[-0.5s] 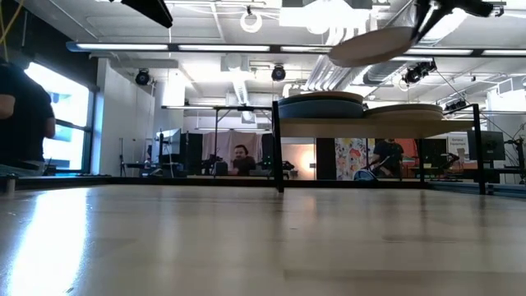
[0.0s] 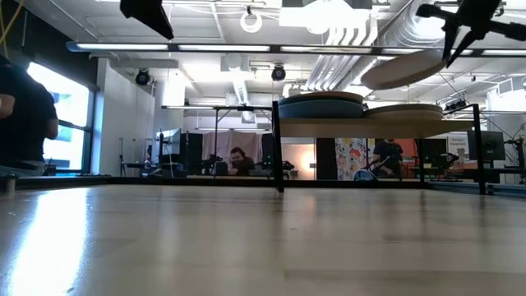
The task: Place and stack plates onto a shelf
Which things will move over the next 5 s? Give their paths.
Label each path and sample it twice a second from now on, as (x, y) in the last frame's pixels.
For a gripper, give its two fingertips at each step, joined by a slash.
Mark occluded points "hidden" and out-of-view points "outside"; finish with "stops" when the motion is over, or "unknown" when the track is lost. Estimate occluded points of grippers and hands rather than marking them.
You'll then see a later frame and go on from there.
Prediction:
beige plate: (404, 70) (402, 81) (401, 93) (399, 104) (400, 106) stops
robot's left gripper: (173, 32)/(174, 37) (171, 38)/(173, 43) (171, 43)/(172, 48) stops
robot's right gripper: (444, 65)/(444, 65) (434, 87)/(434, 87) (428, 101)/(428, 101) (426, 102)/(429, 103) (415, 100)/(424, 103) (413, 96)/(422, 100) (411, 100)/(421, 104) (420, 93)/(430, 97) (445, 92)/(456, 96) (439, 97)/(450, 100) (433, 99)/(444, 102)

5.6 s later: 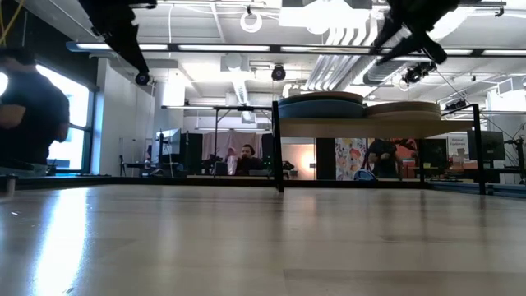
robot's left gripper: (147, 71)/(148, 72) (156, 63)/(155, 58) (155, 81)/(152, 73) (156, 92)/(152, 86) (161, 88)/(157, 86) (160, 94)/(159, 92) (156, 99)/(152, 95) (150, 120)/(146, 118) (148, 114)/(144, 112) (145, 70)/(141, 65) (139, 49)/(135, 41)
robot's right gripper: (370, 61)/(377, 68) (367, 39)/(371, 46) (386, 35)/(385, 43) (408, 74)/(406, 81) (420, 91)/(414, 98) (419, 99)/(415, 107) stops

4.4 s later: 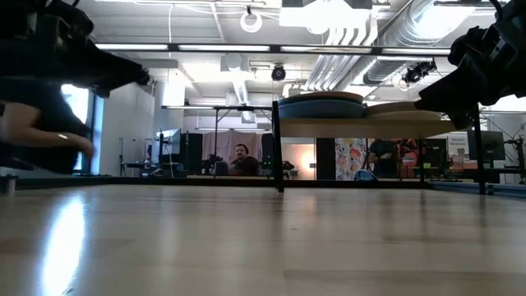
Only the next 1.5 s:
robot's left gripper: (146, 76)/(142, 71) (139, 48)/(135, 41) stops

